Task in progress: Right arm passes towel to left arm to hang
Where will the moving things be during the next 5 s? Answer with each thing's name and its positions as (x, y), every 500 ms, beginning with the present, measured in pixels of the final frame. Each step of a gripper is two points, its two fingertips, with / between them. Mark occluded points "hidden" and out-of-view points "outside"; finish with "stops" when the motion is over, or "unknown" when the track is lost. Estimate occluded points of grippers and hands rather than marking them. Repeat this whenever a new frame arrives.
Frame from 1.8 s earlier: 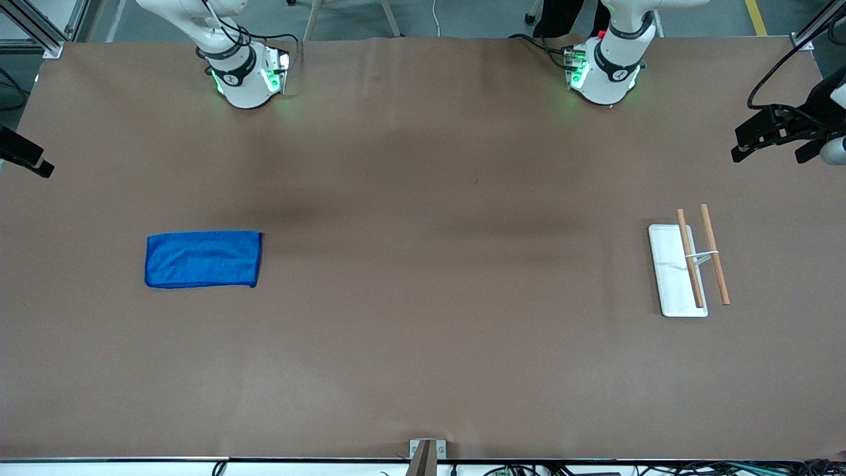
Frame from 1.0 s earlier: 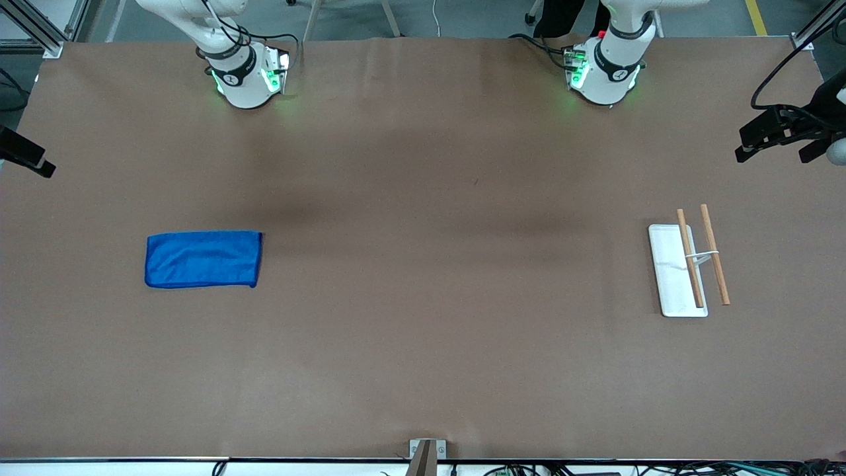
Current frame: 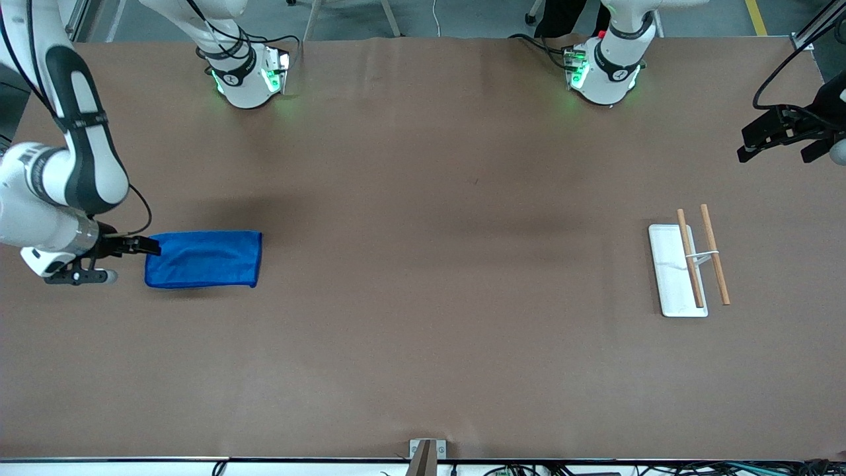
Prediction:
blue towel: (204, 259) (204, 259) (204, 259) (204, 259) (198, 262) (184, 267) (171, 273) (243, 251) (331, 215) (410, 178) (466, 147)
robot's left gripper: (742, 158)/(800, 158) (740, 157)/(798, 158) (738, 157)/(796, 158) (738, 157)/(796, 158) (743, 157)/(801, 158) (745, 157)/(803, 158) (749, 158)/(806, 158) (747, 158)/(804, 158) (735, 158)/(791, 160) (702, 152)/(751, 165) (652, 136)/(682, 157)
robot's right gripper: (119, 252)/(155, 251) (134, 266)/(167, 261) (146, 263)/(179, 258) (152, 262)/(181, 259) (158, 263)/(177, 260) (169, 254)/(170, 254) (149, 262)/(151, 262) (224, 242)/(225, 242) (323, 200)/(324, 200) (404, 167)/(405, 167) (471, 138)/(472, 138)

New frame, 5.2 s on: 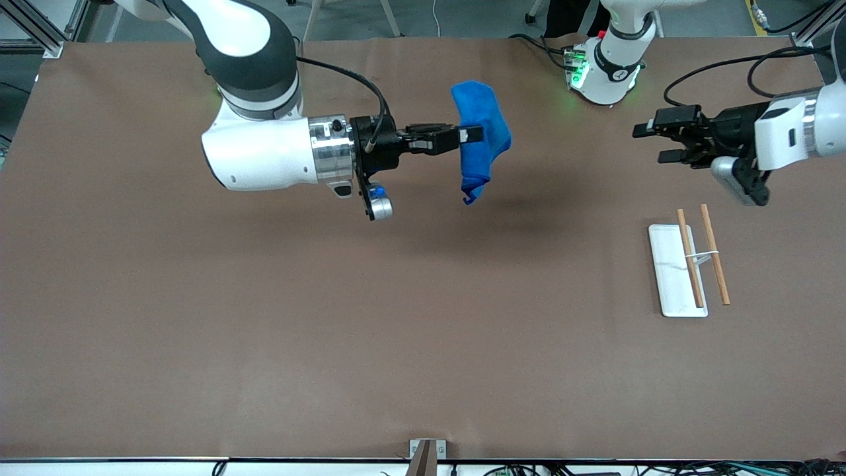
blue towel: (481, 136) (512, 117) (521, 118) (531, 115) (541, 128) (558, 99) (557, 105) (558, 103) (558, 102) (557, 102) (549, 122)
robot's left gripper: (636, 133)/(660, 156) (593, 116)/(599, 142) (584, 122)/(575, 145) (576, 138)/(557, 155) (564, 128)/(538, 146) (562, 134)/(537, 149) (562, 142)/(539, 156) (559, 149)/(535, 163) (555, 150)/(537, 163) (544, 149)/(542, 150) (545, 148)/(543, 149)
robot's right gripper: (482, 133)/(483, 133) (517, 111)/(517, 111) (529, 107)/(529, 107) (537, 99)/(538, 99) (548, 116)/(548, 116) (563, 84)/(563, 84) (563, 87)/(563, 87) (564, 85)/(564, 85) (566, 83)/(566, 83) (566, 83)/(566, 83) (556, 116)/(556, 116)

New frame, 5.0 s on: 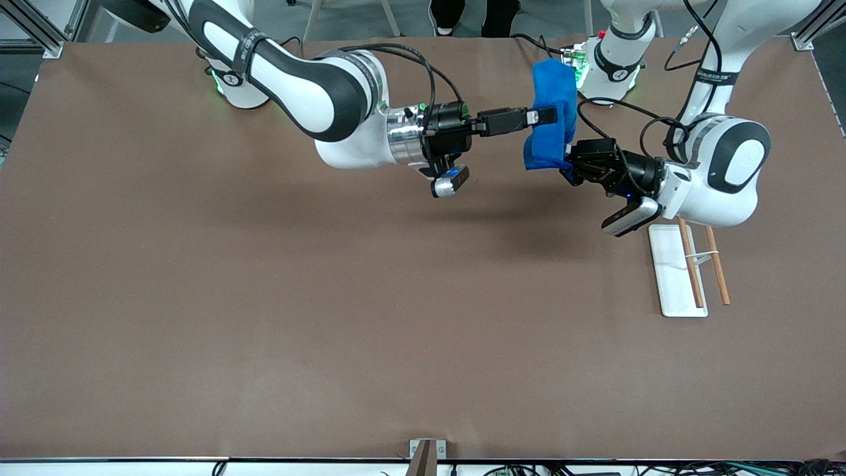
blue towel: (551, 119) (519, 166) (566, 198) (623, 226) (683, 234) (702, 238) (705, 242) (701, 247) (687, 247) stops
robot's left gripper: (545, 148)/(543, 149) (557, 161)/(556, 163) (600, 193)/(600, 195) (661, 209)/(662, 210) (703, 217)/(704, 218) (761, 221)/(762, 221) (762, 244)/(763, 244) (763, 256)/(768, 257) (772, 276)/(802, 281) (766, 260)/(817, 267) (720, 187)/(773, 198)
robot's right gripper: (558, 113)/(558, 113) (487, 174)/(495, 172) (364, 241)/(388, 239) (227, 280)/(262, 289) (91, 262)/(136, 275) outside/(41, 167) stops

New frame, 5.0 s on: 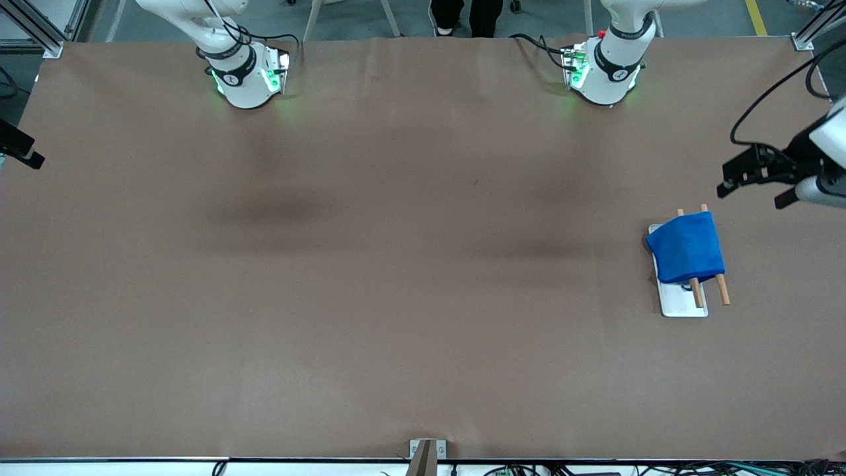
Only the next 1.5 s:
robot's left gripper: (721, 192)/(774, 202) (739, 167)/(796, 178) (744, 156)/(802, 161) (738, 143)/(796, 146)

